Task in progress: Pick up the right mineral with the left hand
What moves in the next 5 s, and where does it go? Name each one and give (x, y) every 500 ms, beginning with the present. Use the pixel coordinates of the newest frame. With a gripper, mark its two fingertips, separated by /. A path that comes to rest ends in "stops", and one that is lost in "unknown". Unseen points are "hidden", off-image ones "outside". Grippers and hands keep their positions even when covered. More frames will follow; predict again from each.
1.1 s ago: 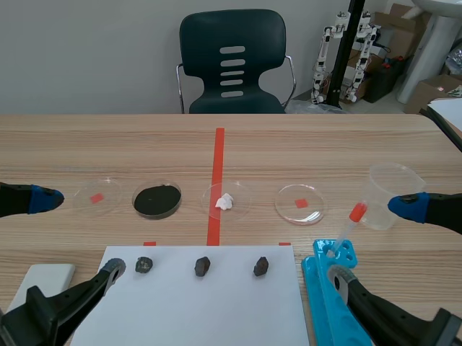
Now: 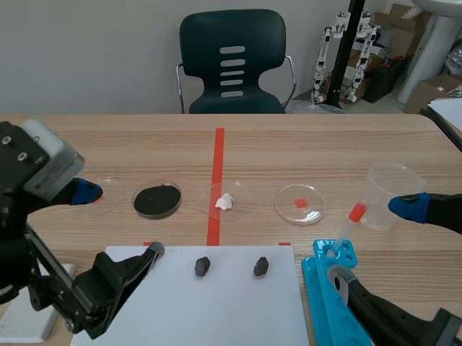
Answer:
robot's left gripper: (87, 191)/(143, 236) (137, 203)/(200, 201) (196, 229)/(258, 234) (221, 229)/(280, 250) (230, 242)/(286, 268) (230, 252)/(286, 275) (243, 254)/(279, 268) (252, 258)/(269, 264) (256, 259)/(265, 262) (257, 257)/(265, 260) (233, 220)/(241, 223)

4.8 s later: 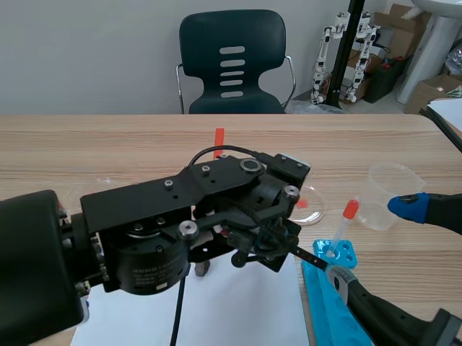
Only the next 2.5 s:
dark mineral rock: hidden hidden (162, 200) (158, 209) (151, 224) (144, 239)
robot's left gripper: (258, 234)/(265, 237) (204, 178)/(212, 181) (154, 169)/(162, 173) (141, 238)/(149, 247) (124, 238)/(133, 246) (124, 237)/(133, 246)

